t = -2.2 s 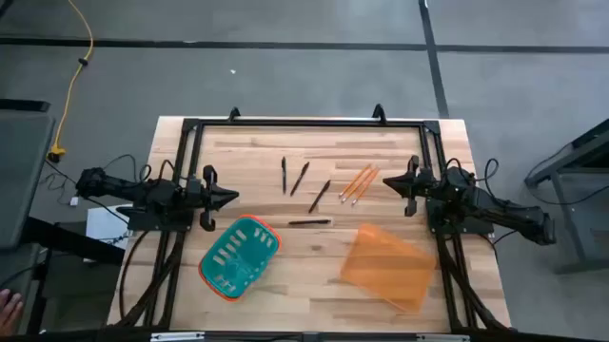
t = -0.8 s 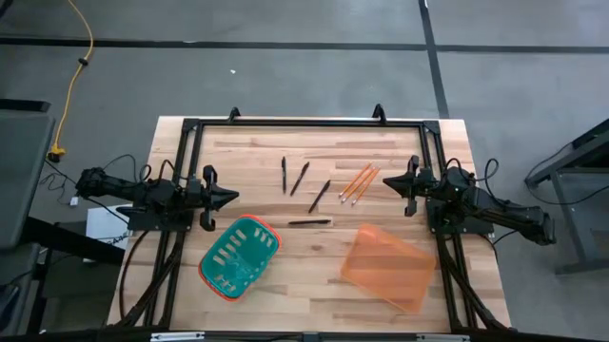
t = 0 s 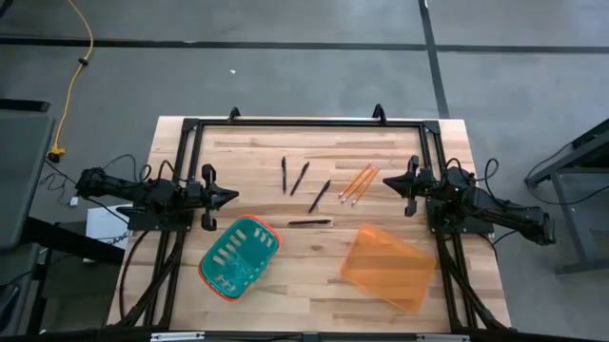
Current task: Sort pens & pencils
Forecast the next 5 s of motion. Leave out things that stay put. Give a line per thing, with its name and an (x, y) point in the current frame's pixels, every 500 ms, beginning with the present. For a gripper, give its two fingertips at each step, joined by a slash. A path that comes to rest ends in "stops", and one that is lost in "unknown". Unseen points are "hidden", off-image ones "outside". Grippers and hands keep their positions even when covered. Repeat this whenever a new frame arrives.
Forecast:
robot's left gripper: (239, 194)/(239, 194) (231, 190)/(231, 191) (223, 184)/(223, 185) (228, 179)/(228, 179) (259, 192)/(259, 192) (282, 219)/(283, 222) (297, 232)/(297, 237) (302, 221)/(302, 227) (310, 214)/(311, 221) (309, 217)/(309, 223) (304, 219)/(305, 224)

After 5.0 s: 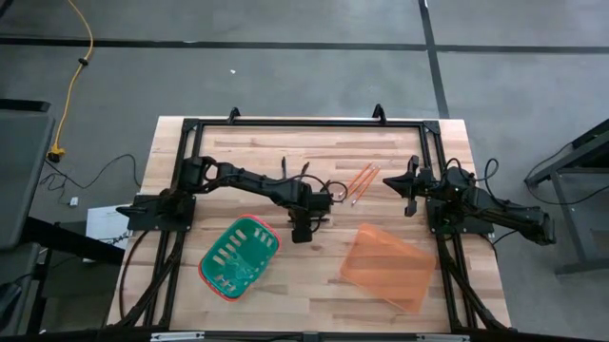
black pen: (309, 221) (308, 221) (301, 220) (291, 219) (269, 229) (244, 245) (238, 251) (241, 254) stops
robot's left gripper: (304, 219)/(305, 224) (304, 221)/(304, 222) (308, 218)/(308, 219) (295, 217)/(295, 217) (262, 231)/(262, 232) (238, 252)/(239, 253) (236, 258)/(237, 258) (234, 255)/(238, 259) (237, 238)/(240, 243) (257, 212)/(260, 217) (278, 198)/(281, 203)

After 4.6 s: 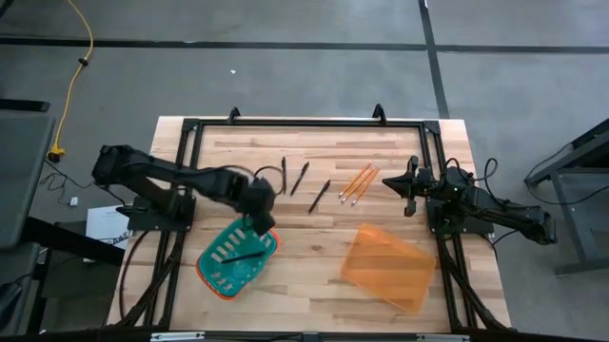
black pen: (300, 179) (300, 179) (300, 179) (300, 179) (300, 179) (304, 183) (303, 192) (282, 206) (248, 234) (235, 250) (239, 251)
robot's left gripper: (261, 207)/(264, 212) (282, 197)/(285, 202) (298, 183)/(301, 188) (297, 179)/(299, 183) (295, 183)/(298, 188) (298, 188)/(298, 190) (302, 188)/(303, 189) (276, 209)/(277, 210) (238, 237)/(238, 238) (225, 256)/(226, 257) (231, 255)/(232, 256)

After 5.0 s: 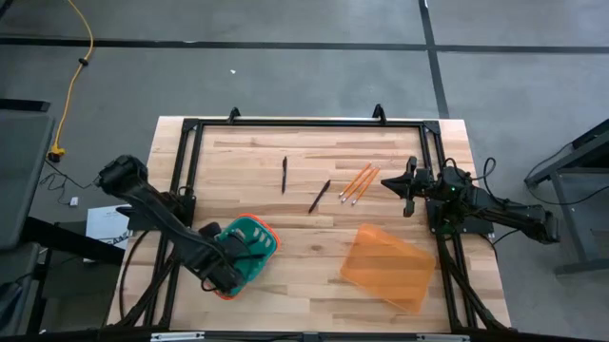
black pen: (284, 176) (284, 176) (284, 176) (284, 176) hidden hidden hidden (292, 181) (289, 185) (271, 198) (249, 221)
robot's left gripper: (231, 255)/(232, 256) (231, 253)/(233, 258) (245, 233)/(248, 241) (267, 207)/(270, 214) (282, 188)/(286, 193) (282, 179)/(288, 185) (285, 179)/(289, 184) (287, 184)/(288, 185) (288, 186)/(289, 187) (265, 197)/(265, 198) (239, 226)/(239, 227)

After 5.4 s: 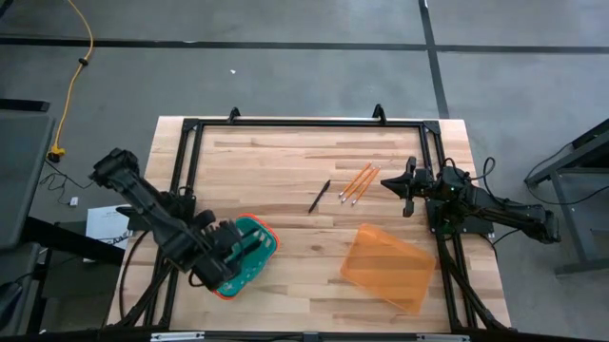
robot's left gripper: (232, 243)/(232, 244) (229, 249)/(229, 250) (226, 251)/(228, 254) (236, 242)/(240, 252) (256, 229)/(259, 236) (288, 218)/(291, 225) (314, 207)/(317, 213) (315, 199)/(319, 204) (318, 199)/(321, 205) (316, 200)/(318, 204) (315, 202)/(315, 203)

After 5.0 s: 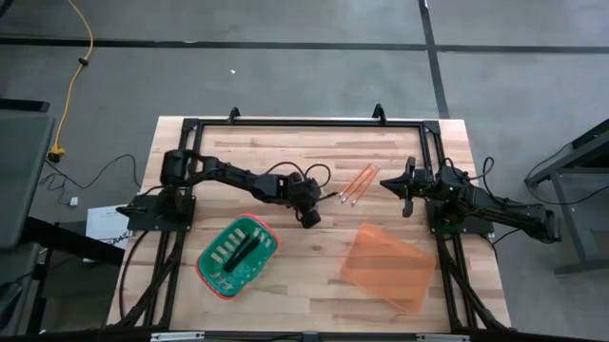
black pen: (318, 200) (307, 202) (275, 224) (256, 238) (237, 253) stops
robot's left gripper: (315, 202)/(315, 203) (301, 203)/(302, 204) (269, 226)/(269, 227) (233, 249)/(233, 250) (230, 260)/(231, 261) (229, 257)/(232, 262) (231, 234)/(234, 241) (257, 224)/(258, 227) (258, 225)/(258, 225) (256, 202)/(256, 202) (255, 181)/(255, 182)
robot's right gripper: (379, 183)/(379, 183) (379, 183)/(379, 183) (379, 183)/(379, 183) (379, 183)/(379, 183) (379, 183)/(379, 183) (379, 183)/(379, 183) (379, 183)/(379, 183) (379, 183)/(379, 183) (379, 183)/(379, 183) (380, 180)/(380, 180) (385, 164)/(385, 164)

